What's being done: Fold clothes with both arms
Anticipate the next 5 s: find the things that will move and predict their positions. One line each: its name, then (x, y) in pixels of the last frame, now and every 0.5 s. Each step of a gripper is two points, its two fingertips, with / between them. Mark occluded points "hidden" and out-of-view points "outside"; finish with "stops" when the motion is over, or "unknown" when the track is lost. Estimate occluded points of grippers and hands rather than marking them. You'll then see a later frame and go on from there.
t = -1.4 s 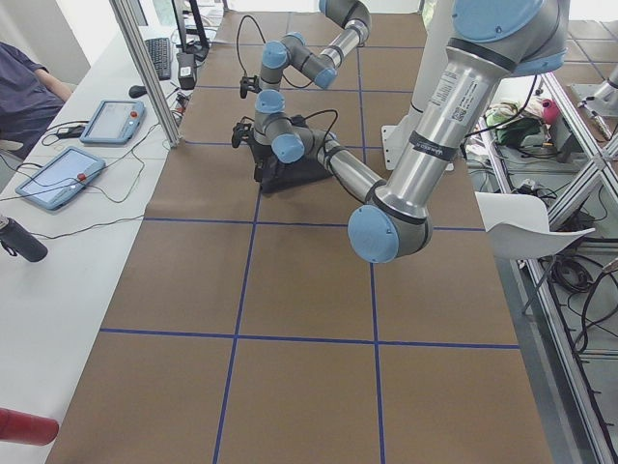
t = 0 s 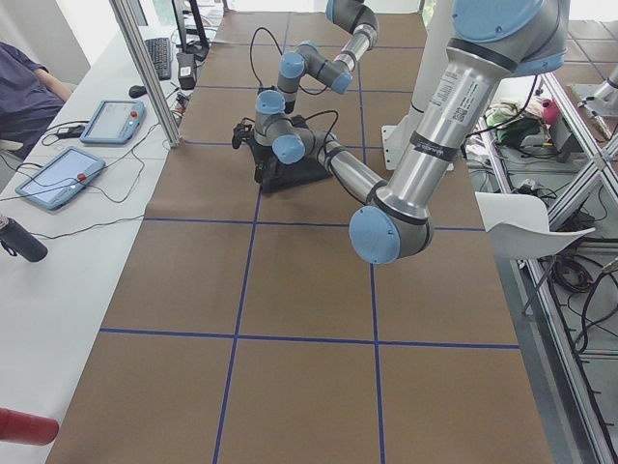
robot's left gripper: (259, 182)/(265, 163) (259, 181)/(265, 162) (259, 181)/(265, 162) (259, 180)/(265, 161) (260, 180)/(265, 160) (261, 178)/(267, 159) (258, 178)/(265, 158) (243, 195)/(254, 176) (216, 241)/(235, 223) (243, 310)/(258, 282) (281, 349)/(289, 315)
robot's right gripper: (279, 133)/(279, 130) (283, 129)/(283, 129) (273, 122)/(273, 122) (249, 119)/(249, 119) (240, 125)/(240, 125) (236, 126)/(237, 119) (231, 111)/(233, 96) (248, 81)/(247, 69) (271, 45)/(267, 34) (296, 19)/(293, 10) (314, 9)/(311, 1)

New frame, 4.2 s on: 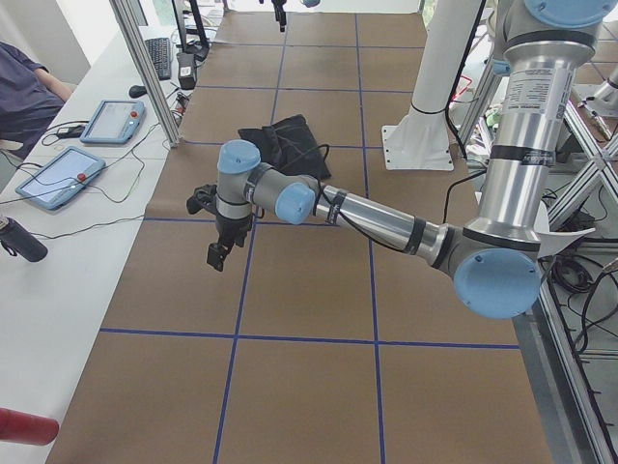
robot's left gripper: (219, 269)/(239, 247) (262, 335)/(273, 304) (284, 348)/(291, 314) (277, 332)/(287, 298) (275, 331)/(285, 297) stops
robot's right gripper: (282, 32)/(278, 22) (307, 12)/(304, 4) (314, 7)/outside (315, 0)/outside outside (314, 2)/outside (313, 6)/outside stops

